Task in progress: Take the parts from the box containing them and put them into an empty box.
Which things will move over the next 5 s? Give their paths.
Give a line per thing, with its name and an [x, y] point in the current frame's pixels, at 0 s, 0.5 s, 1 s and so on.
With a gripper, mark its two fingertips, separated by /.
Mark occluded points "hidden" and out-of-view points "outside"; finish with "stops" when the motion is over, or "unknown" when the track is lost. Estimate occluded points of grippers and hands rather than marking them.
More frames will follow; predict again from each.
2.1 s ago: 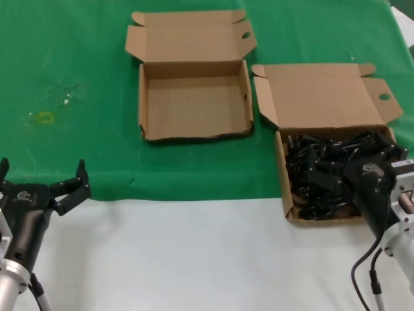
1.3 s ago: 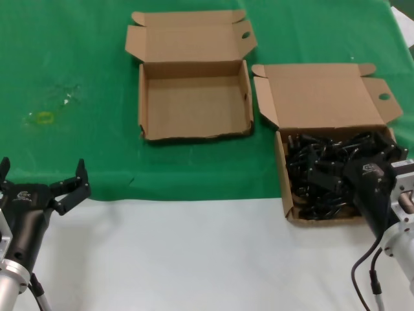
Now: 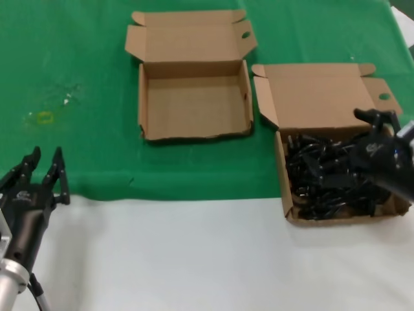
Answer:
bundled black power cord: [331, 157] [331, 157] [331, 157] [331, 157] [331, 157] [331, 157] [330, 152] [328, 141] [320, 113] [279, 93] [233, 75]
robot's left gripper: [33, 155]/[55, 154] [40, 154]/[49, 154] stops
robot's right gripper: [308, 157]/[355, 113] [331, 175]/[346, 113] [361, 188]/[348, 128] [353, 185]/[334, 128] [359, 187]/[341, 134] [353, 177]/[342, 143] [350, 162]/[344, 145] [345, 139]/[343, 132] [336, 107]/[335, 101] [296, 87]/[294, 80] [244, 67]/[243, 60]

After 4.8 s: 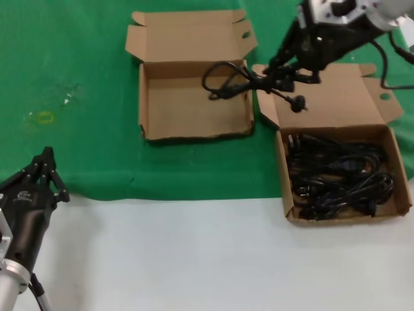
bundled black power cord: [254, 86] [212, 66] [193, 64] [193, 77] [192, 91] [192, 111] stops
robot's left gripper: [42, 154]/[47, 154] [42, 154]/[47, 154] [42, 154]/[47, 154] [42, 154]/[47, 154] [42, 154]/[47, 154] [42, 154]/[47, 154] [42, 154]/[47, 154] [42, 154]/[47, 154] [34, 155]/[54, 154] [23, 157]/[64, 156] [12, 161]/[71, 159]
robot's right gripper: [268, 77]/[267, 71] [224, 58]/[223, 52] [203, 57]/[202, 51] [201, 73]/[201, 67] [202, 88]/[202, 82] [206, 85]/[205, 72] [195, 46]/[203, 15] [201, 45]/outside [198, 73]/[226, 17] [202, 98]/[240, 51] [222, 117]/[268, 80]

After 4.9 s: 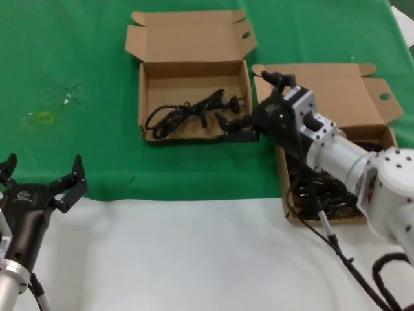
robot's left gripper: [13, 160]/[71, 159] [9, 162]/[74, 160] [3, 165]/[78, 163] stops
robot's right gripper: [218, 115]/[263, 76] [250, 130]/[303, 102] [295, 144]/[356, 128] [312, 148]/[375, 135] stops

